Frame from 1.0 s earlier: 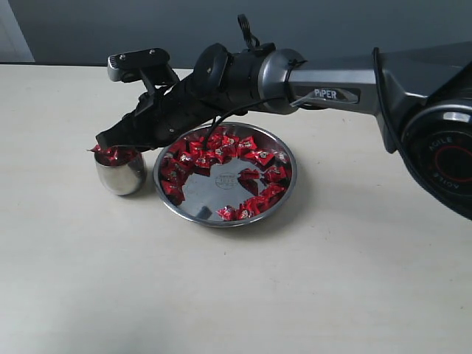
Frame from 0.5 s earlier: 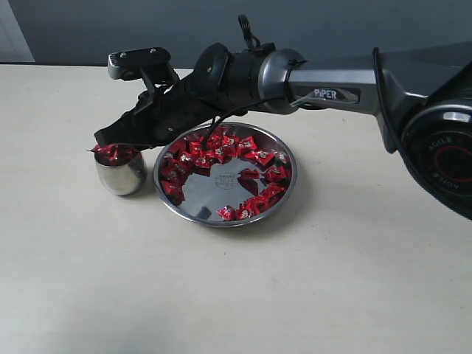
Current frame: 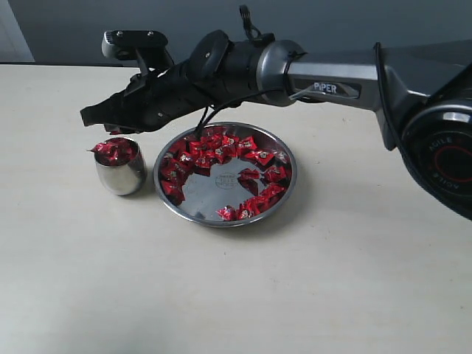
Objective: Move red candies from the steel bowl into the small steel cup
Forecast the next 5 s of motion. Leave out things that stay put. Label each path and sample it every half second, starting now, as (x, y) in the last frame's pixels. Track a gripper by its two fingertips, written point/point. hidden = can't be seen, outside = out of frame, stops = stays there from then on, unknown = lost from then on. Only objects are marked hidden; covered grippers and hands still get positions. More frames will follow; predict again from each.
robot's right gripper: (103, 126)/(118, 124) (85, 145)/(101, 142) (96, 151)/(111, 146) (99, 153)/(114, 148) (102, 155)/(117, 150) (103, 155)/(118, 150) (98, 153)/(122, 143) (96, 148)/(121, 138) (90, 59)/(94, 57) (167, 70)/(167, 70) (282, 172)/(282, 172)

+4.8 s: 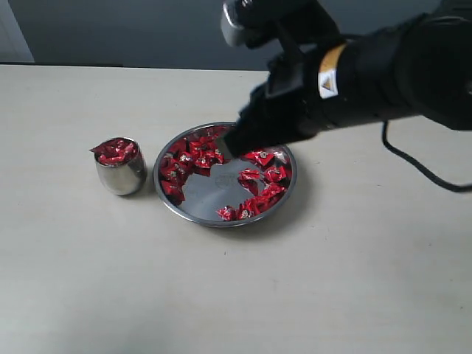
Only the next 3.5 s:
robot's right gripper: (241, 118)/(241, 118) (304, 147)/(304, 147) outside outside outside outside stops

